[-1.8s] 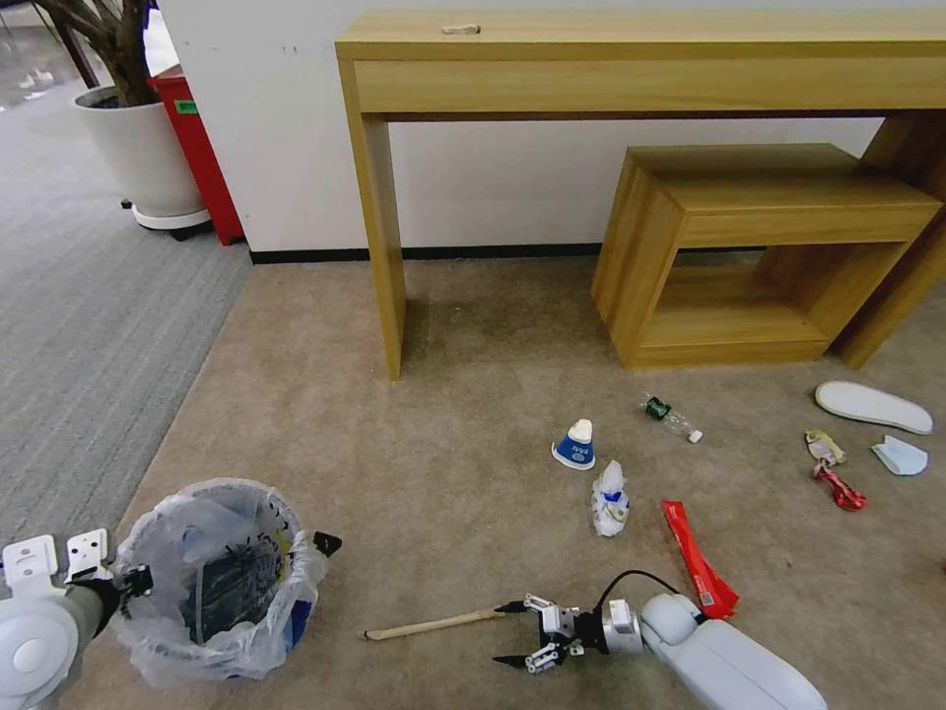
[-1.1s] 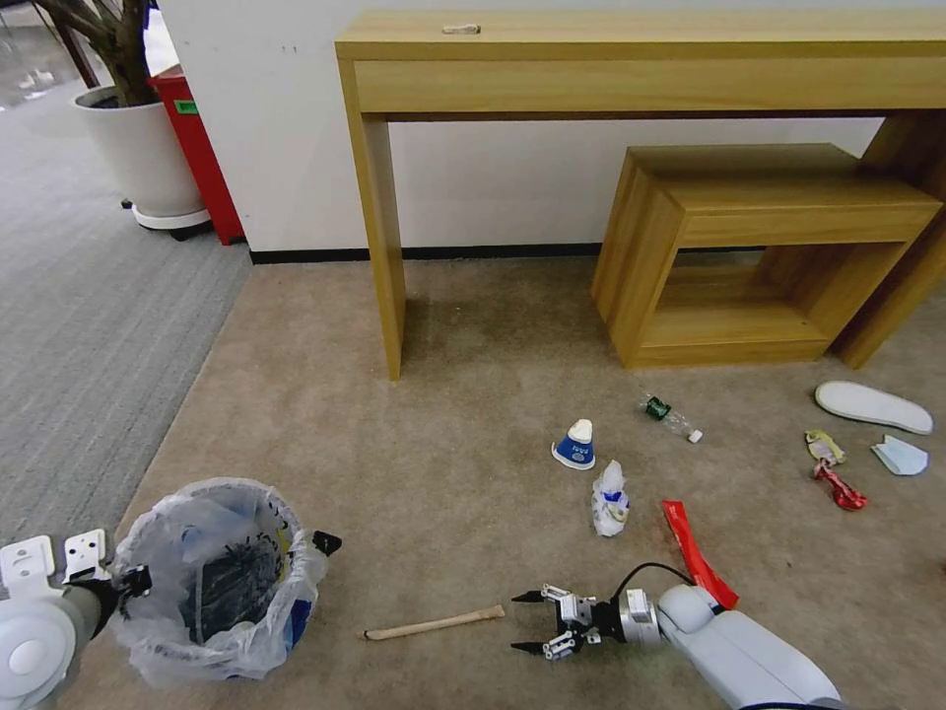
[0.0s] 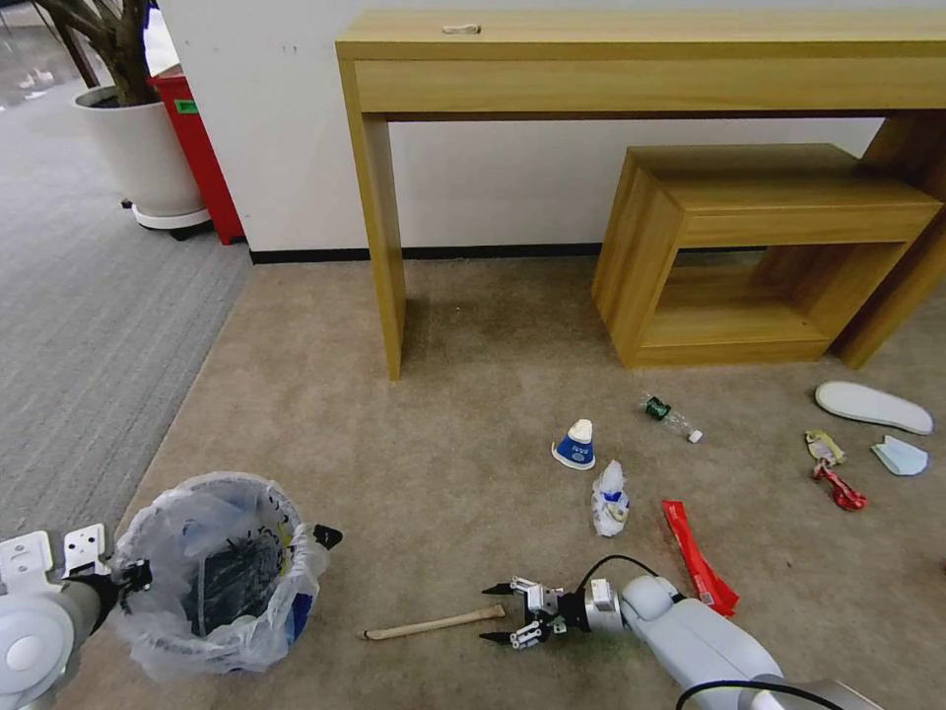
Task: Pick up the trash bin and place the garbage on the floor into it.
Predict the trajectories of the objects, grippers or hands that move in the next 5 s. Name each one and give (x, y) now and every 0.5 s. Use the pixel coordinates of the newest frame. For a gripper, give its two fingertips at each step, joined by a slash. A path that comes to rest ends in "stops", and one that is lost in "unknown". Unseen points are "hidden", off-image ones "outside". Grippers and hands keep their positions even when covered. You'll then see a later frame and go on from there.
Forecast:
trash bin with plastic liner: (223, 574) (222, 571) (222, 569) (220, 571) (219, 569) (219, 568) (220, 567) (223, 571) (229, 570) (234, 549) (236, 548)
long brown paper sleeve: (435, 624) (436, 624) (439, 623) (439, 624) (439, 624) (437, 629) (438, 628) (441, 621) (474, 585) (484, 531) (448, 503)
robot's left gripper: (147, 569)/(148, 569) (144, 565)/(145, 565) (144, 565)/(145, 565) (143, 566)/(144, 566) (142, 564)/(143, 563) (144, 562)/(144, 562) (144, 562)/(144, 562) (145, 565)/(145, 565) (154, 565)/(154, 565) (160, 530)/(161, 530) (168, 532)/(168, 532)
robot's right gripper: (486, 596)/(485, 639) (495, 611)/(494, 655) (500, 610)/(499, 652) (496, 608)/(495, 650) (492, 610)/(490, 652) (491, 620)/(489, 647) (491, 633)/(491, 637) (492, 635)/(492, 635) (526, 600)/(526, 601) (545, 551)/(545, 551) (512, 517)/(512, 517)

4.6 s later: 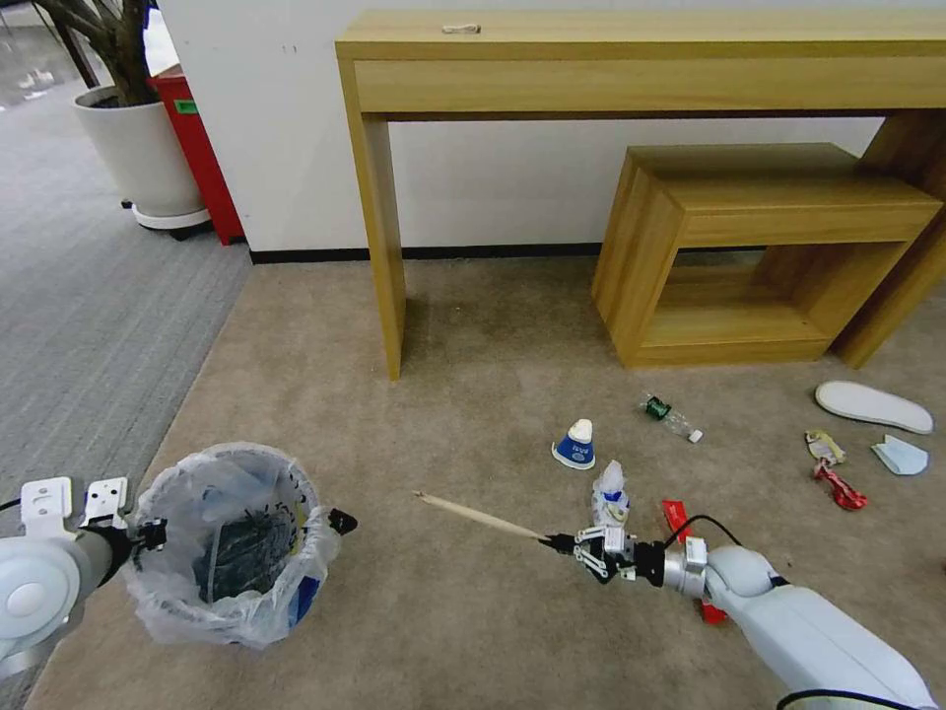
trash bin with plastic liner: (235, 544) (236, 549) (237, 553) (238, 557) (239, 558) (240, 561) (241, 564) stops
long brown paper sleeve: (485, 519) (439, 499) (393, 478) (336, 476) (263, 501) (219, 525) (188, 541) (178, 547) (167, 553) (209, 571) (251, 590)
robot's left gripper: (164, 528)/(164, 528) (169, 531)/(169, 531) (171, 533)/(171, 533) (170, 539)/(171, 539) (170, 537)/(171, 537) (172, 544)/(172, 544) (171, 546)/(172, 546) stops
robot's right gripper: (543, 543)/(542, 543) (504, 511)/(504, 511) (478, 485)/(478, 486) (399, 482)/(399, 482) (361, 505)/(361, 505) (309, 534)/(309, 534) (320, 526)/(320, 526) (313, 535)/(313, 535) (279, 546)/(279, 547) (255, 565)/(256, 567) (276, 540)/(279, 589)

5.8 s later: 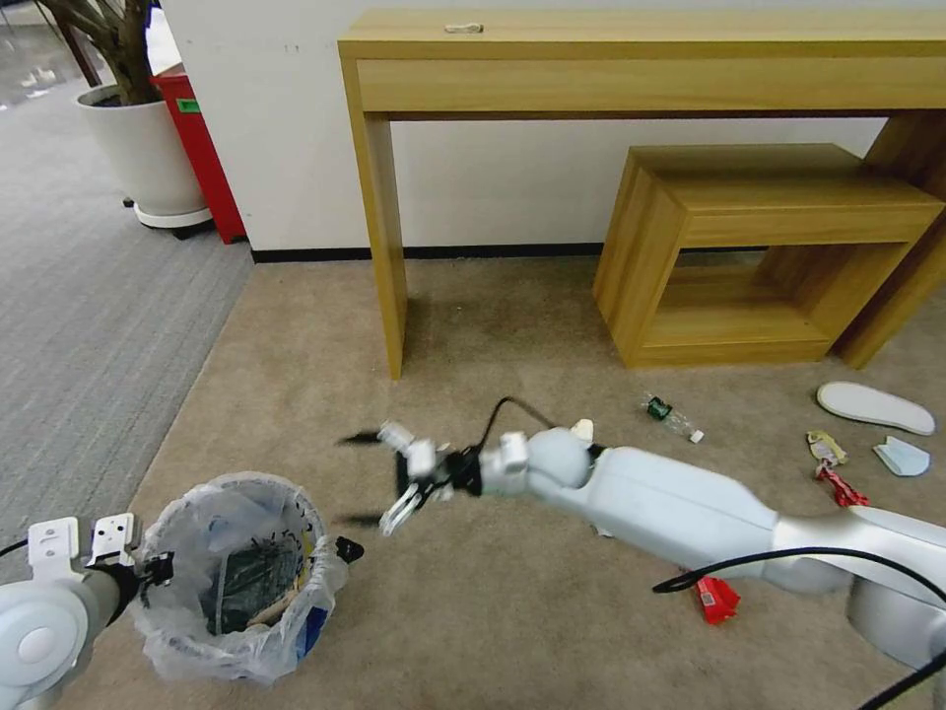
trash bin with plastic liner: (241, 575) (239, 568) (243, 559) (246, 552) (250, 554) (252, 551) stops
long brown paper sleeve: (278, 602) (276, 596) (280, 586) (283, 578) (286, 579) (289, 574) stops
long red wrapper: (701, 562) (701, 562) (701, 562) (701, 562) (701, 562) (699, 561) (691, 558) (671, 549) (659, 541) (659, 541) (668, 572)
robot's left gripper: (171, 561)/(171, 561) (170, 555)/(170, 555) (173, 540)/(174, 540) (179, 532)/(179, 532) (187, 528)/(187, 528) stops
robot's right gripper: (346, 439)/(342, 516) (483, 346)/(455, 400) (636, 326)/(588, 359) (717, 360)/(662, 386) (714, 382)/(659, 406) (725, 401)/(669, 422) (719, 408)/(664, 429) (715, 409)/(661, 431) (710, 412)/(656, 433) (707, 418)/(655, 440) (703, 418)/(654, 438)

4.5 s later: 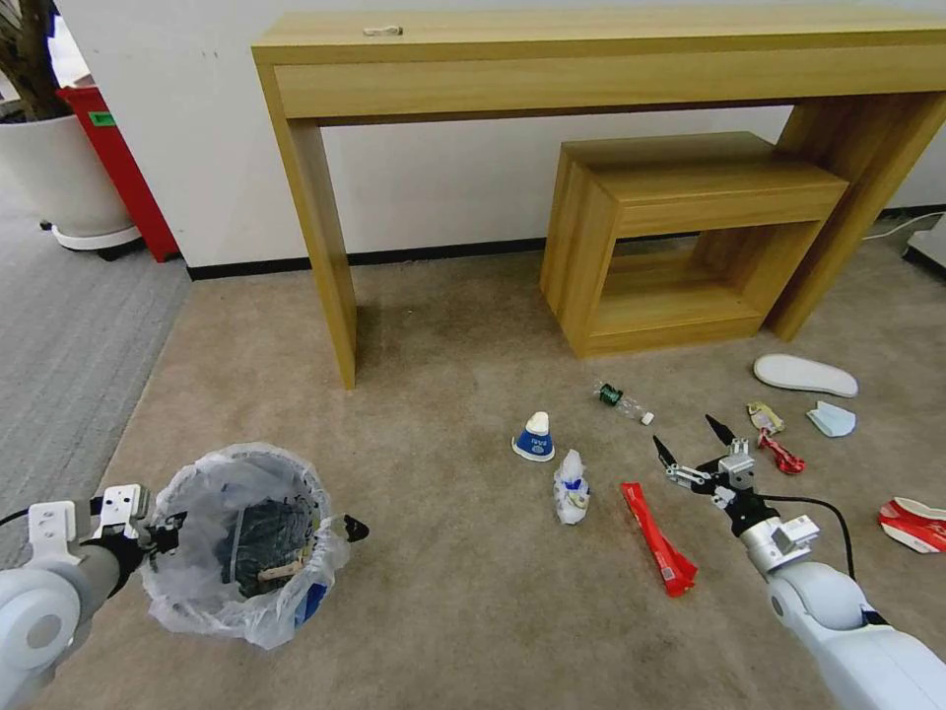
long red wrapper: (659, 541) (668, 572) (677, 603) stops
robot's left gripper: (184, 520)/(185, 520) (184, 522)/(185, 522) (185, 523)/(185, 523) (180, 521)/(180, 521) (178, 523)/(179, 523) (171, 525)/(171, 525) (166, 527)/(167, 527) (166, 528)/(166, 528) (170, 524)/(170, 524) stops
robot's right gripper: (707, 418)/(655, 440) (703, 418)/(654, 438) (701, 419)/(651, 440) (741, 453)/(686, 470) (741, 496)/(689, 518) (746, 548)/(695, 577) (750, 597)/(703, 633) (738, 621)/(694, 661) (730, 610)/(686, 643) (724, 619)/(680, 650) (721, 624)/(677, 654)

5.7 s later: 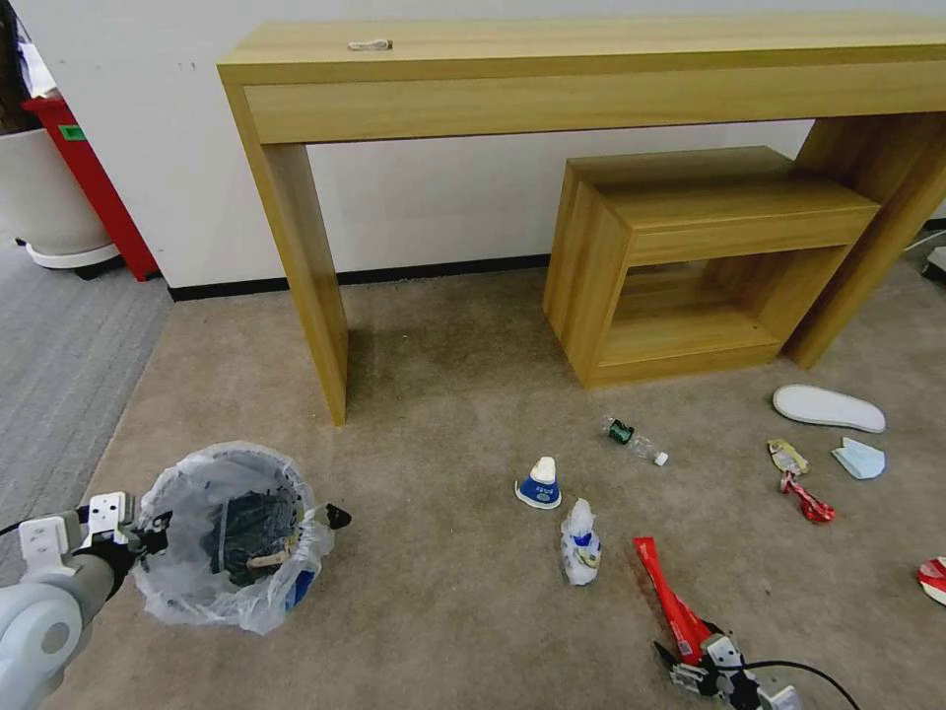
trash bin with plastic liner: (236, 537) (236, 540) (237, 544) (242, 551) (250, 556) (260, 558) (264, 559) (267, 557) (270, 556) (275, 556) (284, 554)
long brown paper sleeve: (273, 558) (273, 560) (273, 564) (277, 572) (285, 577) (292, 580) (296, 582) (300, 580) (304, 578) (309, 579) (320, 576)
long red wrapper: (673, 603) (671, 603) (667, 599) (653, 566) (626, 508) (605, 483) (565, 486) (487, 477) (409, 468) (353, 466) (329, 470)
robot's left gripper: (170, 519)/(171, 519) (171, 522)/(171, 522) (170, 524)/(170, 524) (175, 533)/(175, 533) (188, 532)/(188, 532) (199, 526)/(200, 526) (211, 526)/(211, 526) (217, 524)/(218, 524) (217, 528)/(217, 528) (216, 535)/(216, 535) (227, 522)/(227, 522)
robot's right gripper: (697, 623)/(657, 648) (688, 619)/(669, 631) (681, 619)/(681, 619) (662, 588)/(662, 588) (635, 512)/(635, 512) (631, 506)/(631, 506) (597, 494)/(597, 495) (526, 476)/(526, 476) (432, 466)/(432, 466) (386, 479)/(386, 479) (374, 477)/(374, 478)

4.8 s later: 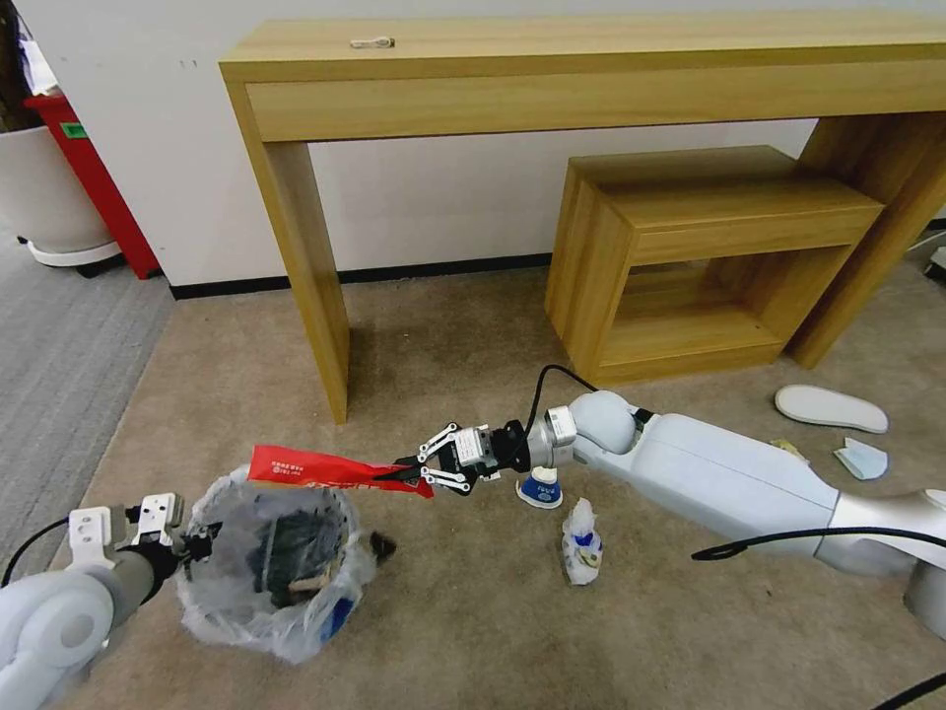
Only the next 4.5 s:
trash bin with plastic liner: (279, 559) (290, 545) (299, 536) (303, 536) (308, 537) (313, 538) (310, 542) (298, 543) (292, 544) (287, 550)
long brown paper sleeve: (313, 581) (329, 568) (340, 560) (345, 558) (351, 557) (356, 555) (353, 560) (341, 562) (333, 563) (327, 568)
long red wrapper: (338, 470) (315, 470) (271, 482) (240, 511) (274, 542) (307, 572) (306, 574) (295, 576) (287, 577) (282, 581)
robot's left gripper: (221, 529)/(222, 529) (234, 515)/(235, 515) (240, 515)/(240, 515) (242, 515)/(242, 515) (250, 514)/(251, 514) (255, 515)/(255, 515) (251, 519)/(251, 518) (238, 523)/(238, 523) (231, 521)/(231, 521) (228, 525)/(229, 525)
robot's right gripper: (378, 480)/(378, 480) (365, 476)/(365, 477) (319, 492)/(319, 493) (262, 519)/(262, 519) (265, 528)/(265, 528) (285, 513)/(291, 551) (311, 475)/(321, 556) (419, 324)/(389, 384) (569, 328)/(527, 357) (670, 398)/(625, 423)

